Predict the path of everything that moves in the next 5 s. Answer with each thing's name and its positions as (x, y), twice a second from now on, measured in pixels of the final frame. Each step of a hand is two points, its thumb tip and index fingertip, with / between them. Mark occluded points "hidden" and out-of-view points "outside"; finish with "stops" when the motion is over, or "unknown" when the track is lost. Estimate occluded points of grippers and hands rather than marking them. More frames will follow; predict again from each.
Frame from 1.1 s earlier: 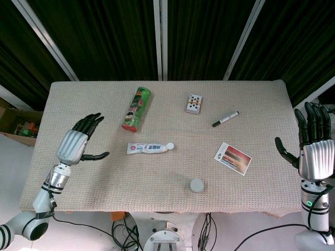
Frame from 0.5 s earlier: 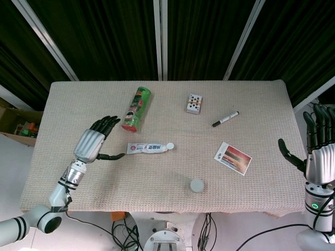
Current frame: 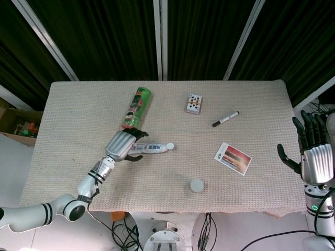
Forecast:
white toothpaste tube: (150, 148) (150, 148) (150, 148) (151, 148) (155, 148) (168, 147) (181, 146) (187, 143) (186, 140) stops
left robot hand: (142, 156)/(148, 135) (147, 154)/(154, 139) (145, 154)/(149, 141) (146, 152)/(148, 143) (150, 151)/(152, 142) (162, 151)/(165, 142) (176, 150)/(179, 141) (178, 151)/(183, 138) (177, 151)/(184, 135) (178, 149)/(184, 134) (179, 148)/(184, 133)
right robot hand: (280, 145)/(294, 118) (285, 144)/(298, 118) (283, 144)/(295, 118) (280, 143)/(292, 117) (278, 144)/(289, 117) (257, 145)/(266, 115) (209, 152)/(215, 112) (176, 149)/(178, 109) (172, 149)/(174, 109) (175, 147)/(178, 109) (176, 145)/(180, 107)

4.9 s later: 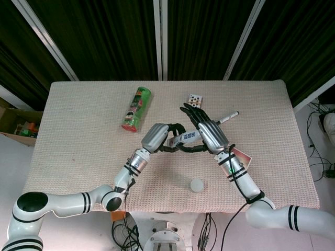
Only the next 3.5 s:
white toothpaste tube: (186, 138) (186, 139) (185, 139) (184, 140) (174, 140) (149, 142) (134, 143) (133, 145)
left robot hand: (179, 148)/(184, 133) (179, 149)/(184, 134) (180, 146)/(183, 134) (180, 145)/(180, 135) (173, 143)/(171, 136) (147, 144)/(148, 137) (132, 154)/(141, 129) (96, 151)/(89, 121)
right robot hand: (177, 145)/(181, 108) (175, 145)/(178, 106) (176, 142)/(180, 103) (178, 141)/(179, 103) (190, 138)/(194, 97) (231, 135)/(246, 93) (246, 136)/(263, 96) (263, 151)/(286, 118)

